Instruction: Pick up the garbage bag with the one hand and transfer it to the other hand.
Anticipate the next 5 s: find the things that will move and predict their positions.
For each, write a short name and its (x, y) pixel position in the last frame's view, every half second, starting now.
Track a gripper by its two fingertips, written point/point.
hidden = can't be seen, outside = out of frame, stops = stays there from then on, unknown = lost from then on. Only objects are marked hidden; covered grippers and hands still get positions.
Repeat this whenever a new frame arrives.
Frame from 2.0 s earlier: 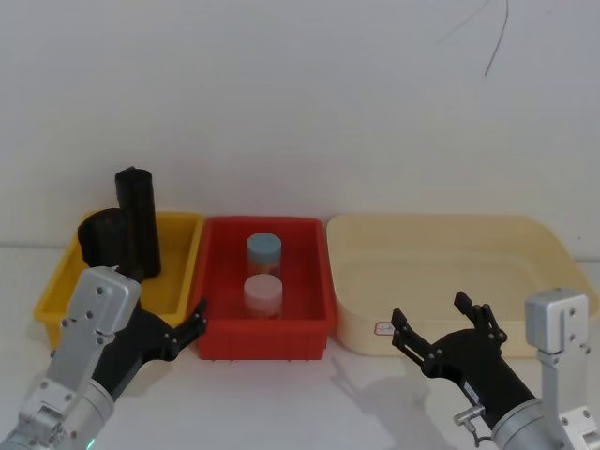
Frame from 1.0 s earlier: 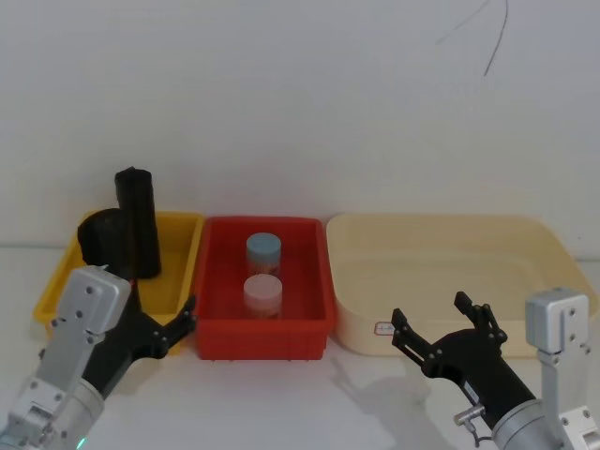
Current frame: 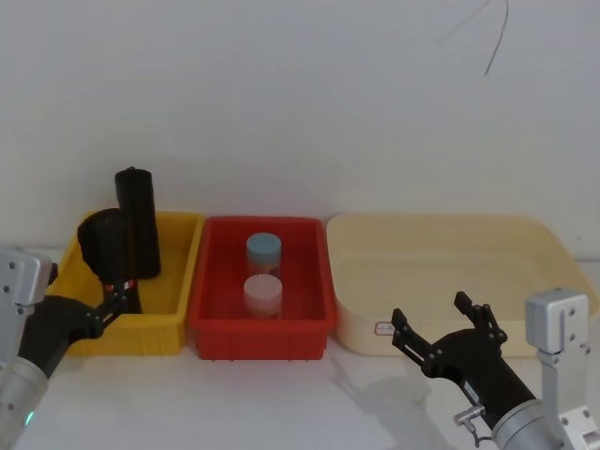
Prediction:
black garbage bag roll with label: (113, 263) (113, 263) (113, 263) (113, 263) (114, 262) (116, 260) (135, 238) (180, 195) (240, 180) (305, 194) (350, 219)
robot's left gripper: (57, 266)/(121, 282) (74, 258)/(134, 270) (82, 240)/(140, 252) (97, 222)/(154, 237) (99, 213)/(145, 223) (98, 212)/(128, 217) (122, 180)/(152, 188) (172, 131)/(202, 142) (238, 114)/(266, 128) (315, 127)/(341, 144) (361, 154)/(383, 172)

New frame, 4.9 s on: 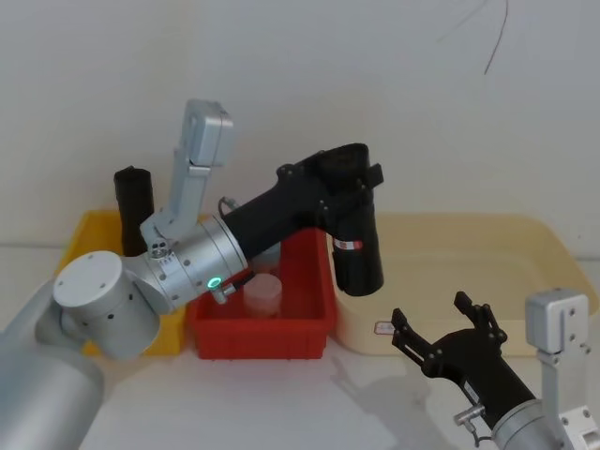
black garbage bag roll with label: (350, 218) (352, 223) (355, 227) (355, 228) (355, 228) (355, 228) (355, 228) (355, 228) (357, 227) (358, 227) (364, 225)
robot's left gripper: (358, 151)/(381, 169) (361, 158)/(384, 175) (361, 160)/(384, 177) (362, 160)/(384, 178) (361, 160)/(384, 178) (361, 160)/(384, 178) (361, 160)/(384, 178) (361, 160)/(384, 178) (361, 160)/(384, 178) (358, 158)/(388, 181) (351, 154)/(393, 187)
robot's right gripper: (394, 316)/(454, 298) (394, 316)/(454, 298) (385, 316)/(444, 293) (348, 312)/(403, 275) (331, 297)/(385, 256) (330, 284)/(383, 244) (326, 276)/(379, 238) (331, 267)/(377, 238) (339, 261)/(369, 243) stops

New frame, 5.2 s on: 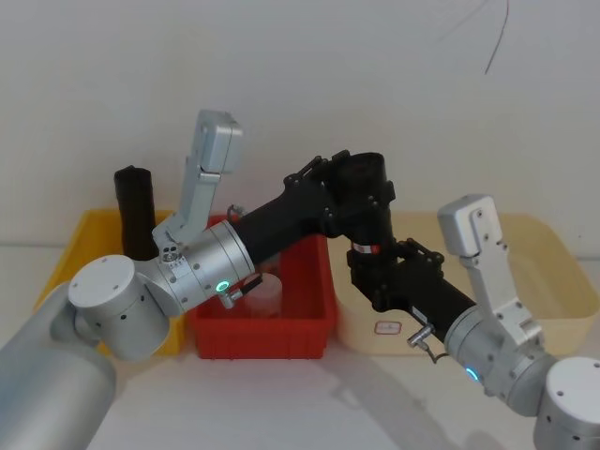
black garbage bag roll with label: (368, 223) (397, 213) (416, 212) (434, 211) (441, 234) (432, 279) stops
robot's left gripper: (351, 154)/(393, 187) (351, 154)/(393, 187) (351, 154)/(393, 187) (351, 154)/(393, 187) (351, 154)/(393, 187) (351, 154)/(393, 187) (346, 152)/(388, 184) (298, 138)/(344, 167) (219, 121)/(271, 147) (127, 117)/(185, 139) (68, 118)/(131, 138)
robot's right gripper: (352, 257)/(382, 240) (383, 245)/(413, 231) (402, 240)/(431, 228) (423, 240)/(453, 229) (428, 241)/(465, 229) (423, 245)/(476, 228) (424, 245)/(477, 228) (424, 245)/(477, 228) (424, 245)/(477, 228) (423, 245)/(476, 229) (394, 258)/(444, 237)

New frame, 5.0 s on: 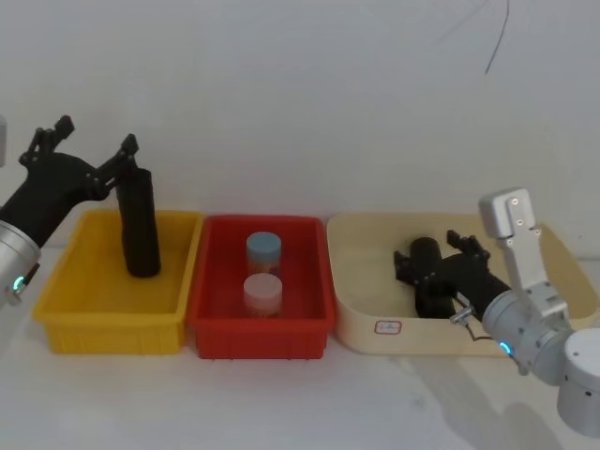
toothpick jar with pink lid: (263, 301) (263, 301) (263, 301) (263, 301) (263, 301) (263, 301) (263, 301) (263, 301) (263, 301) (265, 299) (270, 274)
robot's left gripper: (68, 118)/(131, 138) (50, 118)/(114, 137) (44, 118)/(109, 137) stops
robot's right gripper: (394, 258)/(444, 237) (340, 276)/(385, 249) (303, 276)/(344, 248) (274, 286)/(314, 256) (257, 297)/(297, 265) (250, 298)/(290, 267) (246, 293)/(286, 263) (244, 291)/(283, 263) (241, 296)/(279, 266) (245, 298)/(276, 272) (248, 283)/(274, 261)

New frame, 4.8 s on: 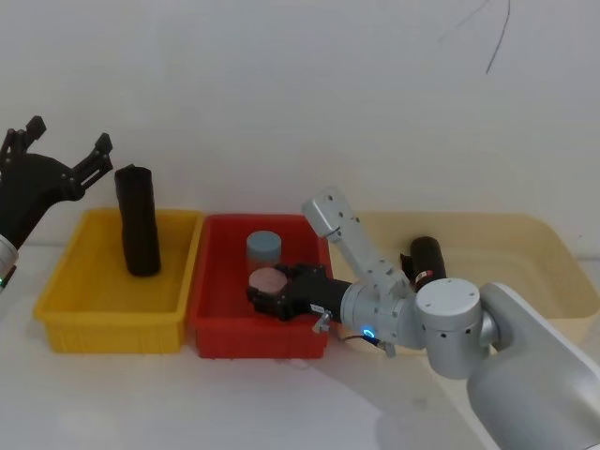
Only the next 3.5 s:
toothpick jar with pink lid: (266, 296) (276, 241) (306, 222) (348, 228) (391, 233) (388, 273) (370, 285) (358, 287)
robot's right gripper: (248, 293)/(274, 271) (250, 249)/(278, 227) (304, 157)/(337, 140) (350, 166)/(383, 153) (382, 217)/(413, 206) (394, 233)/(432, 222) (402, 218)/(449, 208) (410, 206)/(458, 197)

